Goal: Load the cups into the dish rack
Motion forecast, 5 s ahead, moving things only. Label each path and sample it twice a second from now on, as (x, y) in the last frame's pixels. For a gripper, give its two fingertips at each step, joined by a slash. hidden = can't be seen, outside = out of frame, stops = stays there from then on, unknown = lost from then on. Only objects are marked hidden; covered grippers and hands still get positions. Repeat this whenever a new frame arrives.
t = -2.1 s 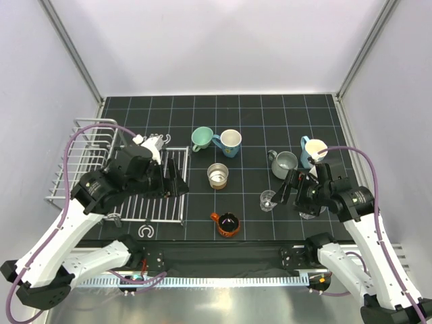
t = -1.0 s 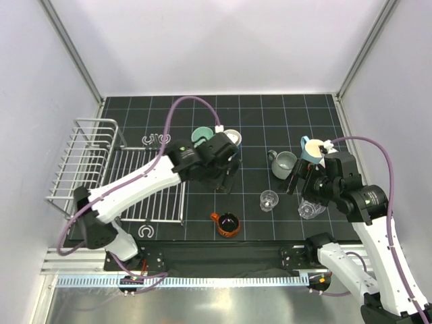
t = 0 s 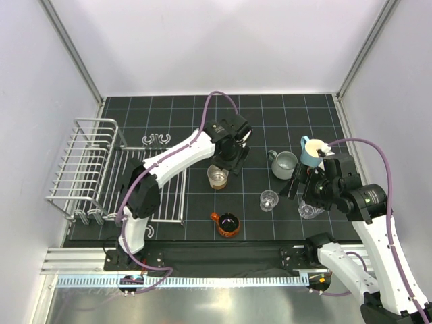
blue flowered mug: hidden hidden (229, 143) (229, 143) (229, 143) (229, 143) (231, 140) (233, 126) (222, 115) (216, 114) (213, 116)
robot's left gripper: (224, 170)/(237, 176) (240, 162)/(254, 165) (229, 126)/(246, 129) (231, 133)/(247, 137) (233, 142)/(245, 147) (238, 145)/(240, 146) (241, 144)/(242, 144) (238, 96)/(238, 96) (209, 94)/(209, 93) (194, 96)/(194, 95) (198, 103)/(198, 102)
robot's right gripper: (282, 193)/(305, 200) (286, 186)/(311, 197) (283, 169)/(307, 179) (283, 178)/(308, 188) (284, 182)/(309, 192) (286, 185)/(310, 195) (286, 187)/(311, 196) (276, 177)/(299, 183) (249, 149)/(261, 143) (230, 137)/(233, 131) (214, 139)/(214, 133)

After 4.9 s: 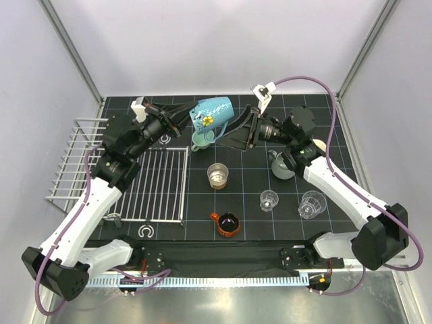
blue flowered mug: (213, 116) (213, 117) (213, 118) (214, 122) (188, 133) (162, 143) (151, 158) (152, 165) (152, 165) hidden (153, 164)
robot's left gripper: (198, 103)/(198, 102) (198, 106)/(197, 105) (200, 119)/(190, 100) (187, 148)/(175, 121) (139, 144)/(147, 128) (88, 169)/(108, 154) (82, 178)/(105, 164) (80, 181)/(103, 168) (82, 180)/(106, 168) (86, 177)/(110, 165) (113, 165)/(136, 155)
robot's right gripper: (216, 140)/(216, 134) (207, 136)/(207, 133) (207, 135)/(207, 134) (218, 139)/(219, 138) (200, 148)/(202, 147) (169, 152)/(172, 151) (160, 168)/(162, 166) (162, 173)/(164, 171) (161, 174)/(164, 172) (154, 178)/(165, 167) (175, 162)/(191, 151)

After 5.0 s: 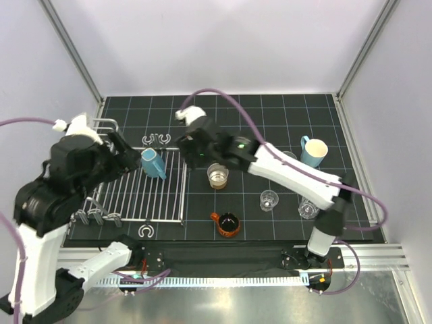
blue flowered mug: (153, 164) (153, 164) (153, 164) (153, 164) (153, 164) (153, 164) (153, 164) (151, 163) (147, 163) (134, 157) (133, 156)
robot's left gripper: (119, 163)/(141, 153) (160, 166)/(184, 160) (164, 169)/(190, 163) (161, 174)/(181, 168) (154, 174)/(171, 168) (155, 170)/(168, 166) (154, 171)/(161, 168) (156, 170)/(158, 169) (149, 169)/(152, 168) (135, 164)/(137, 163) (136, 165)/(138, 164)
robot's right gripper: (186, 160)/(203, 150) (251, 169)/(269, 166) (264, 168)/(283, 168) (266, 171)/(284, 171) (264, 174)/(283, 175) (262, 175)/(281, 176) (263, 176)/(281, 177) stops

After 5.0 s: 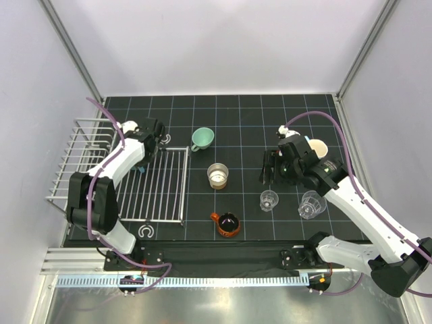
grey mug: hidden hidden hidden (283, 165) (283, 165) (283, 165) (283, 165) (283, 165) (281, 165) (273, 165) (247, 150)
robot's left gripper: (135, 165)/(138, 164) (128, 169)/(144, 160) (125, 172)/(145, 160) (127, 173)/(149, 160) (138, 174)/(161, 160) (161, 175)/(181, 161) (172, 171)/(189, 160) (171, 170)/(188, 159) (173, 168)/(189, 155) (184, 170)/(196, 151) (207, 162)/(213, 137)
robot's right gripper: (261, 179)/(279, 179) (260, 179)/(278, 180) (259, 178)/(277, 178) (253, 165)/(272, 166) (256, 137)/(275, 140) (275, 148)/(293, 153) (287, 159)/(303, 165) (290, 164)/(304, 170) (288, 168)/(298, 172) (290, 172)/(291, 172) (256, 148)/(258, 148)

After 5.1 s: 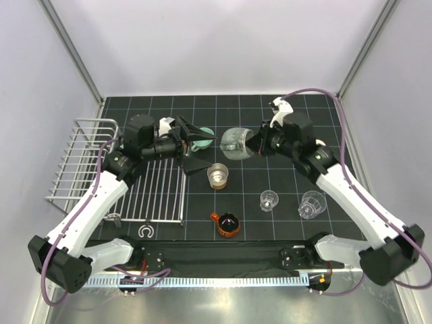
blue flowered mug: hidden hidden (133, 156) (133, 156) (133, 156) hidden hidden hidden (132, 156) (126, 156) (119, 157)
grey mug: (237, 144) (229, 147) (223, 146) (225, 143) (220, 142) (188, 153) (163, 160) (159, 159) (155, 159) (148, 160) (143, 160)
robot's left gripper: (212, 163)/(216, 137) (219, 167)/(220, 139) (230, 162)/(230, 141) (230, 153)/(230, 149) (227, 156)/(228, 152) (188, 157)/(191, 155) (164, 168)/(168, 167) (161, 169)/(164, 168) (158, 169)/(161, 168) (151, 171)/(154, 170) (144, 171)/(147, 170)
robot's right gripper: (248, 142)/(250, 142) (237, 144)/(238, 144) (230, 141)/(231, 141) (232, 139)/(233, 139) (229, 140)/(239, 136) (254, 156)/(269, 156) (261, 161)/(276, 161) (262, 163)/(277, 164) (262, 164)/(277, 164) stops

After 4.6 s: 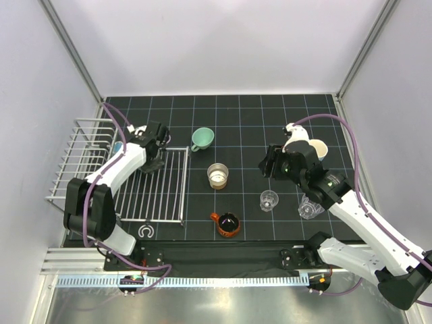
blue flowered mug: (124, 157) (117, 157) (116, 157) (115, 157) (115, 157) (115, 157) (115, 157) (115, 157) hidden (115, 157) (115, 157)
light blue mug with cream interior: (313, 153) (313, 153) (313, 153) (313, 153) (313, 153) (313, 153) (313, 153) (310, 153) (279, 135) (254, 140) (245, 144)
robot's left gripper: (149, 171)/(152, 170) (144, 171)/(147, 170) (144, 171)/(148, 170) (142, 176)/(154, 171) (142, 168)/(164, 156) (164, 168)/(182, 156) (172, 167)/(189, 156) (179, 165)/(193, 153) (190, 163)/(202, 149) (212, 158)/(219, 138) (240, 165)/(245, 143)
robot's right gripper: (260, 165)/(275, 165) (260, 166)/(274, 166) (259, 168)/(273, 168) (259, 168)/(273, 169) (295, 141)/(309, 148) (324, 149)/(333, 160) (319, 155)/(326, 164) (319, 161)/(319, 162) (294, 145)/(295, 145) (263, 136)/(264, 136) (255, 137)/(256, 137)

